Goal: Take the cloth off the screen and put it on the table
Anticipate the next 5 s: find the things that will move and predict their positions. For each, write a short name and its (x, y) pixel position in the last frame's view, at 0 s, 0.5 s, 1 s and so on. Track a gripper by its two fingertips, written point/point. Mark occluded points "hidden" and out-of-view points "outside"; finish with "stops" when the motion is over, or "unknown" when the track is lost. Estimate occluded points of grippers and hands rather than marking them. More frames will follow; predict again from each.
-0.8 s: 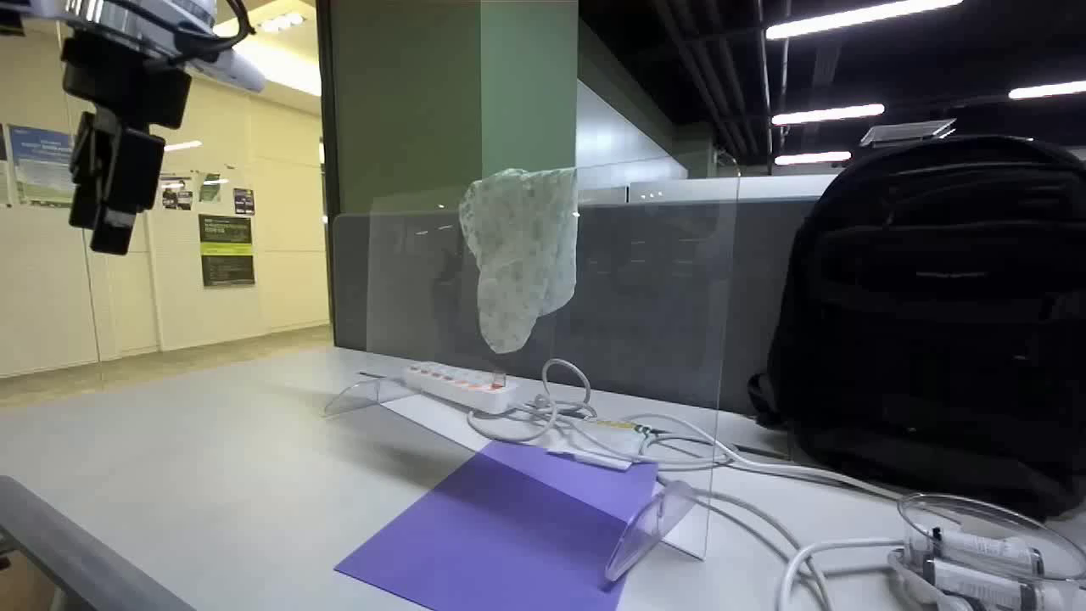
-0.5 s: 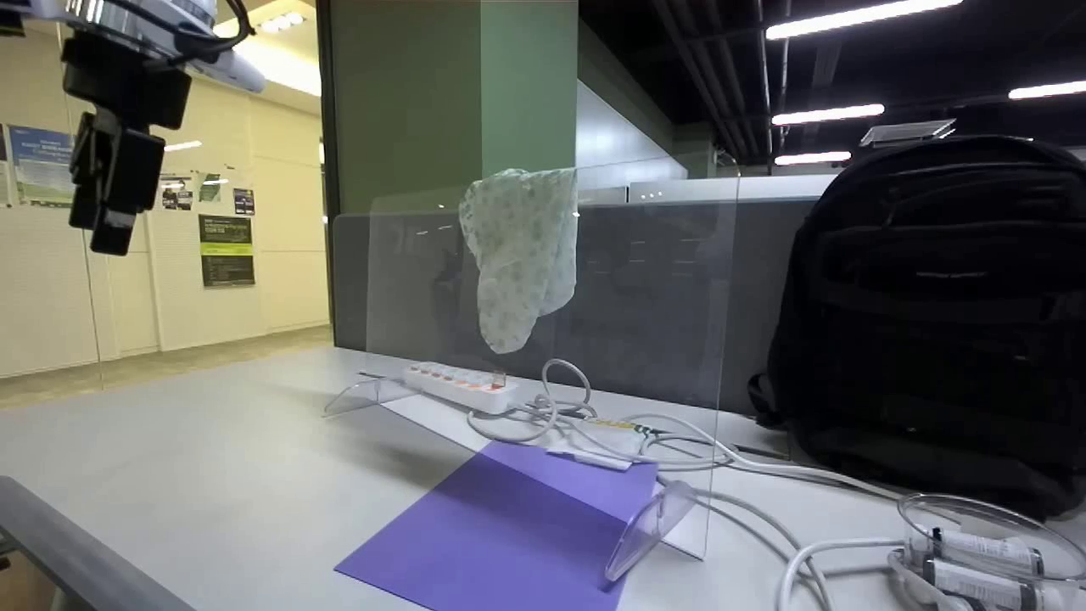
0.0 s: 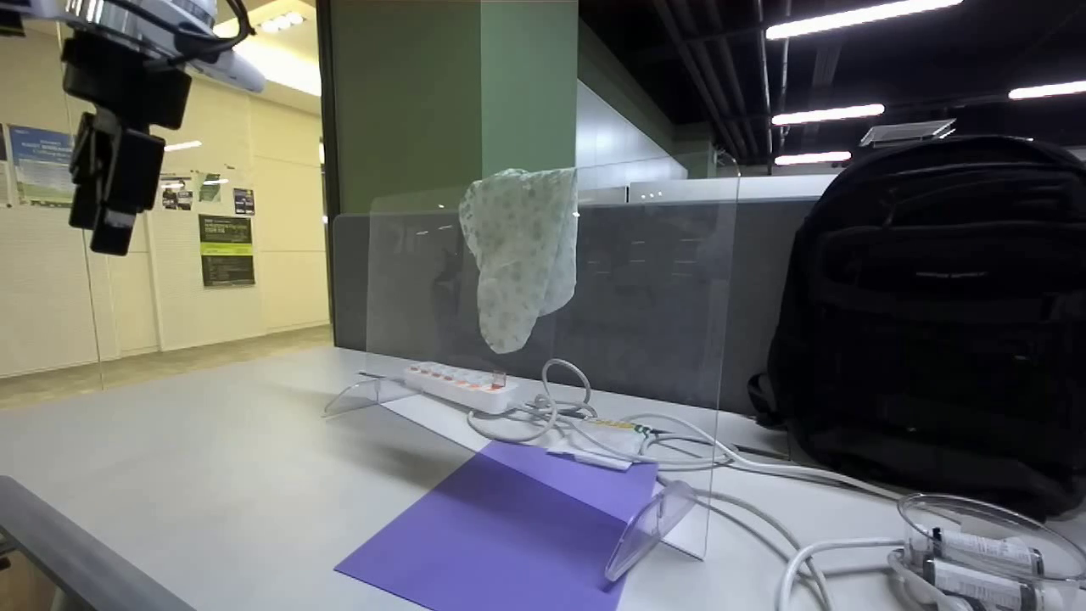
pale green patterned cloth: (521, 251) (521, 251) (521, 251) (521, 251) (521, 251) (521, 251) (521, 251) (521, 251) (522, 253) (522, 253) (499, 255)
gripper: (111, 251)/(86, 229) (254, 243)/(225, 231) (440, 192)/(402, 187) (475, 204)/(441, 184) (491, 207)/(454, 187) (522, 221)/(473, 201) (552, 231)/(497, 217) (587, 252)/(530, 246) (570, 250)/(518, 246) (551, 256)/(528, 254) (503, 267)/(501, 266)

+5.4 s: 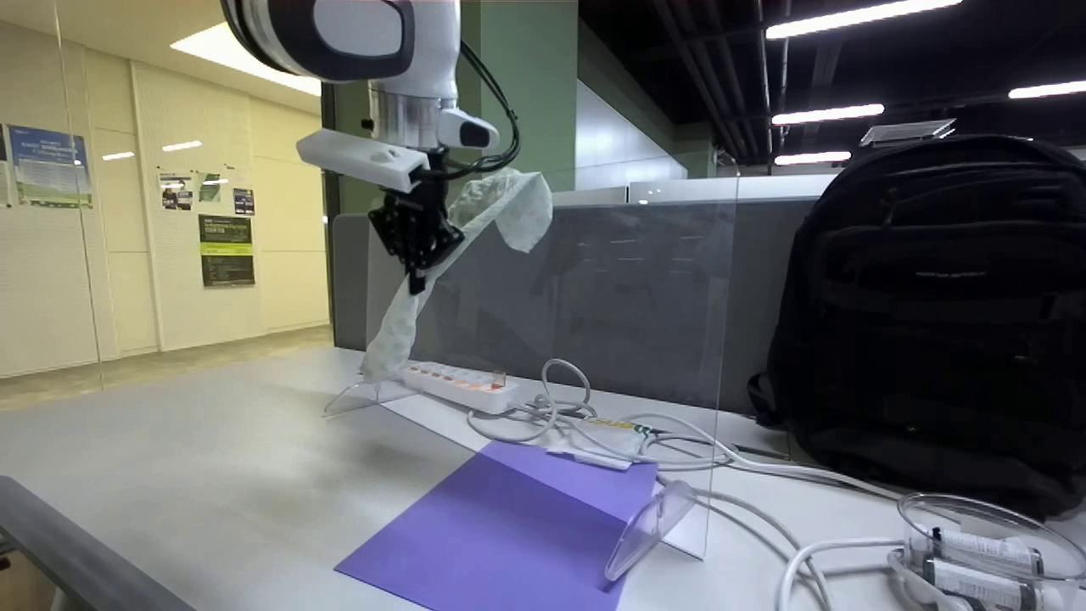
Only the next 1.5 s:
pale green patterned cloth: (456, 258) (391, 393) (369, 453) (353, 477)
gripper: (418, 292)/(417, 291) (373, 344)/(372, 344) (378, 378)/(364, 368) (391, 375)/(363, 351)

